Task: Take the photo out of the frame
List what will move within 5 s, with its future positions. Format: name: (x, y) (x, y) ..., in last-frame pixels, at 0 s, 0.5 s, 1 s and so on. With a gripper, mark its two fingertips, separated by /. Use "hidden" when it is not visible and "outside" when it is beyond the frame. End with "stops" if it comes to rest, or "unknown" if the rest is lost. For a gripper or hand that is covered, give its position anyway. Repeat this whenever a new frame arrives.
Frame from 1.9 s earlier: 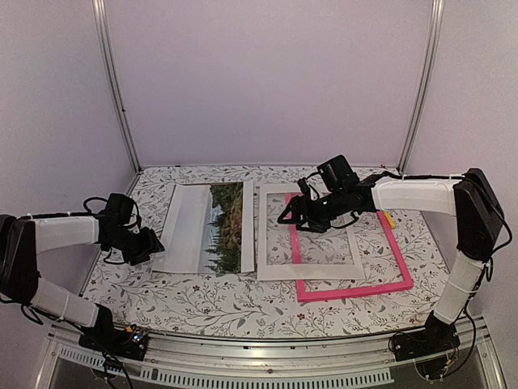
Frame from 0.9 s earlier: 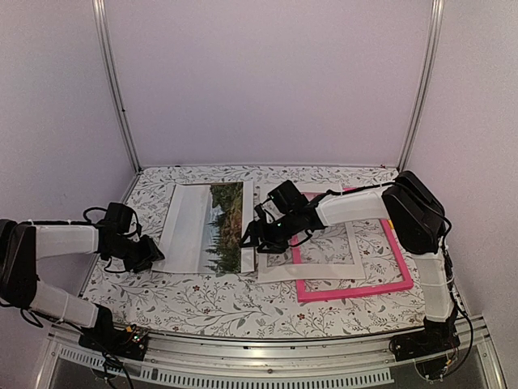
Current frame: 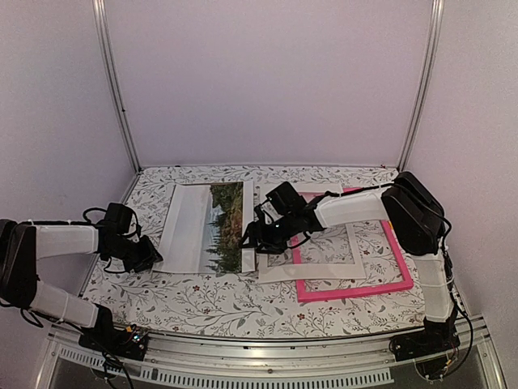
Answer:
landscape photo with white border: (209, 228) (209, 228) (208, 227) (204, 225) (232, 226) (280, 228) (295, 230) (304, 231) stops
robot's left gripper: (153, 264)/(162, 258) (153, 264)/(162, 258) (154, 265)/(162, 259) (151, 259)/(163, 251) (155, 243)/(170, 233) (161, 240)/(175, 229) (165, 239)/(178, 229) (166, 241)/(180, 231) stops
robot's right gripper: (240, 247)/(257, 252) (238, 248)/(256, 253) (239, 250)/(250, 254) (239, 239)/(239, 240) (272, 236)/(272, 236) (326, 241)/(326, 241) (346, 249)/(346, 249) (353, 250)/(353, 250) (353, 251)/(353, 251) (352, 249)/(356, 251) (347, 244)/(370, 251)

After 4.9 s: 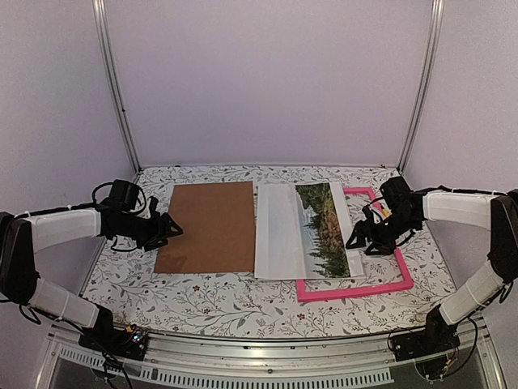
robot's left gripper: (168, 242)/(183, 232) (170, 239)/(191, 227) (163, 213)/(187, 205) (148, 213)/(173, 210) (130, 211)/(156, 207) (110, 210)/(136, 204) (105, 216)/(132, 211) (116, 203)/(143, 202) stops
robot's right gripper: (347, 246)/(367, 253) (352, 225)/(376, 234) (370, 194)/(394, 204) (397, 196)/(425, 203) (403, 202)/(430, 208) (397, 199)/(425, 201) stops

